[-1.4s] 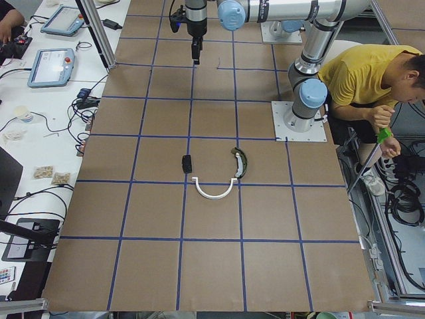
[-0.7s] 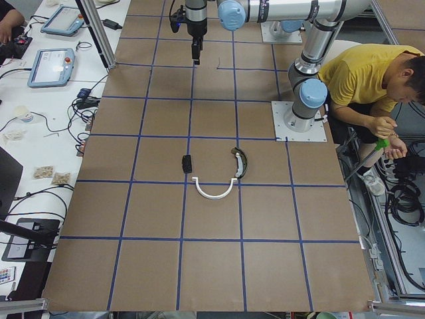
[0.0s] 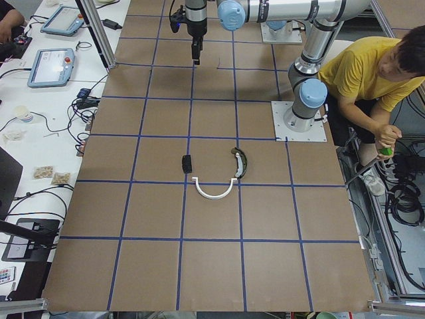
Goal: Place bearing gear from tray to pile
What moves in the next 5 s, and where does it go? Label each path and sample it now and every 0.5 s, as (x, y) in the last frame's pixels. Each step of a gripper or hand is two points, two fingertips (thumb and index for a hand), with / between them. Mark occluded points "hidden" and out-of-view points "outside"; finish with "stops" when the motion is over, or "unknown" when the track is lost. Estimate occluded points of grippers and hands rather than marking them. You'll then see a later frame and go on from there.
green-handled reacher tool: (369, 165) (371, 162) (373, 159) (373, 156) (369, 154) (364, 154) (359, 156) (358, 158) (359, 159) (360, 162) (361, 164)
hand on the left: (400, 133)/(394, 137) (404, 128)/(398, 132) (407, 123)/(401, 128) (407, 118)/(401, 122) (397, 111)/(391, 115) (387, 108)/(382, 112) (376, 113)/(371, 117) (373, 115)/(368, 118) (373, 115)/(369, 119) (374, 117)/(369, 121) (377, 119)/(372, 123)
hand on the right: (392, 150)/(388, 158) (394, 147)/(390, 154) (396, 143)/(391, 150) (396, 139)/(391, 146) (390, 133)/(385, 141) (383, 131)/(378, 139) (375, 135)/(369, 143) (372, 136)/(366, 144) (373, 136)/(367, 144) (374, 138)/(368, 146) (374, 139)/(368, 147)

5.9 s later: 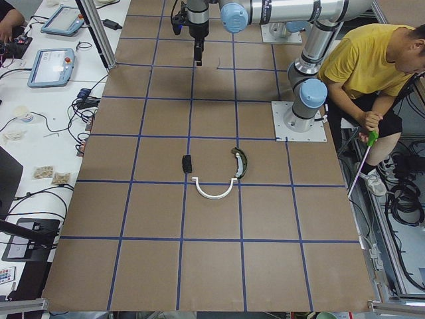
small black bearing gear: hidden hidden (210, 74) (210, 74) (210, 74) (210, 74) (210, 74) (210, 74) (210, 74) (205, 79) (194, 90)
green-handled reacher tool: (363, 161) (363, 163) (362, 164) (362, 164) (362, 164) (362, 164) (362, 155) (361, 145) (362, 142) stops
left gripper: (199, 66)/(199, 62) (201, 70)/(200, 66) (202, 73)/(201, 70) (204, 73)/(204, 70) (205, 73)/(206, 70) (207, 73)/(208, 70) (207, 76)/(209, 72) (208, 79)/(210, 74) (208, 78)/(211, 75) (203, 81)/(206, 79) (193, 92)/(196, 89)
hand on the left: (382, 117)/(377, 121) (380, 120)/(375, 124) (379, 122)/(374, 126) (379, 123)/(374, 126) (379, 123)/(374, 126) (380, 122)/(375, 126) (384, 114)/(379, 117) (388, 105)/(383, 109) (391, 102)/(386, 106) stops
hand on the right: (372, 135)/(365, 140) (372, 138)/(365, 143) (372, 140)/(365, 145) (372, 140)/(365, 145) (372, 141)/(365, 145) (373, 141)/(366, 145) (384, 138)/(378, 144) (395, 136)/(391, 143) (391, 132)/(385, 138) (382, 129)/(376, 134) (382, 129)/(375, 134)

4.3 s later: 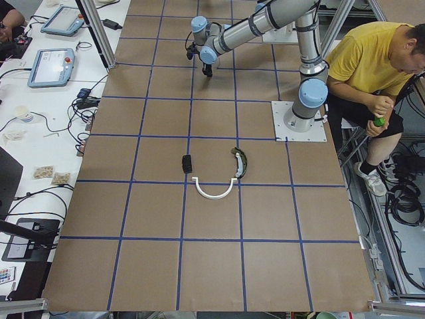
small black bearing gear: (210, 74) (199, 85) (189, 95) (188, 114) (195, 142) (203, 168) (207, 174) (208, 176) stops
small black bearing gear: hidden hidden hidden hidden hidden (195, 38) (207, 67) (208, 72) stops
left gripper: (209, 76)/(211, 74) (198, 87)/(201, 84) (188, 97)/(191, 94) (186, 116)/(190, 113) (194, 144)/(198, 141) (201, 170)/(205, 167) (205, 175)/(210, 172) (203, 177)/(208, 173) (197, 164)/(201, 160) (182, 118)/(182, 115) (184, 95)/(183, 92)
right gripper: outside outside outside outside outside (195, 39)/(195, 37) (207, 68)/(207, 65) (198, 53)/(198, 50) (192, 41)/(192, 37) outside outside

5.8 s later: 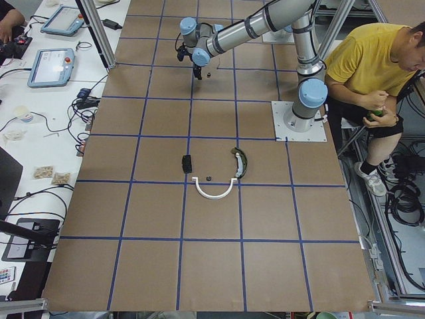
small black bearing gear: (209, 74) (209, 74) (209, 74) (204, 77) (197, 83) (189, 88) (191, 112) (196, 140) (201, 168) (203, 170) (206, 172)
green-handled reacher tool: (359, 134) (359, 130) (360, 126) (360, 124) (360, 125) (360, 125) (360, 127) (360, 129) (360, 131) stops
left gripper: (199, 79)/(201, 76) (201, 80)/(204, 76) (203, 80)/(206, 76) (200, 82)/(204, 79) (194, 86)/(198, 83) (187, 90)/(191, 87) (189, 114)/(194, 111) (195, 143)/(199, 140) (200, 171)/(203, 168) (201, 173)/(205, 169) (203, 175)/(207, 171)
hand on the right: (373, 116)/(365, 121) (373, 115)/(366, 118) (373, 114)/(366, 115) (373, 114)/(366, 113) (374, 114)/(366, 113) (374, 114)/(367, 114) (374, 120)/(369, 121) (375, 127)/(372, 131) (376, 134)/(375, 141) (382, 133)/(379, 140) (387, 132)/(382, 139)

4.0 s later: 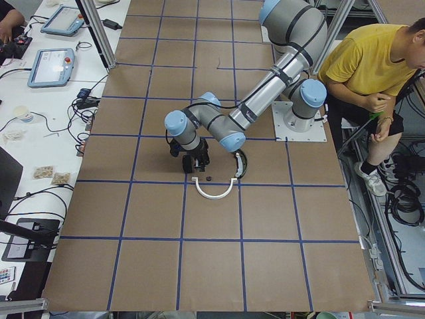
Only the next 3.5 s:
small black bearing gear: (201, 168) (203, 170) (206, 172) (208, 173) stops
green-handled reacher tool: (360, 131) (361, 131) (363, 132) (364, 132) (371, 125) (374, 126) (374, 131) (374, 134)
left gripper: (200, 171)/(203, 167) (201, 173)/(205, 169) (203, 175)/(207, 171) (204, 177)/(208, 172) (200, 181)/(206, 176) (191, 164)/(196, 161) (184, 127)/(187, 124) (182, 96)/(182, 92)
hand on the left: (390, 98)/(384, 102) (388, 100)/(387, 103) (387, 102)/(390, 104) (386, 104)/(392, 104) (391, 97)/(404, 97) (394, 99)/(407, 98) (394, 104)/(404, 104) (392, 109)/(399, 108)
hand on the right: (376, 134)/(375, 141) (381, 133)/(378, 140) (387, 132)/(382, 139) (392, 132)/(385, 138) (396, 132)/(390, 140) (398, 132)/(392, 140) (400, 133)/(394, 141) (401, 134)/(395, 142)

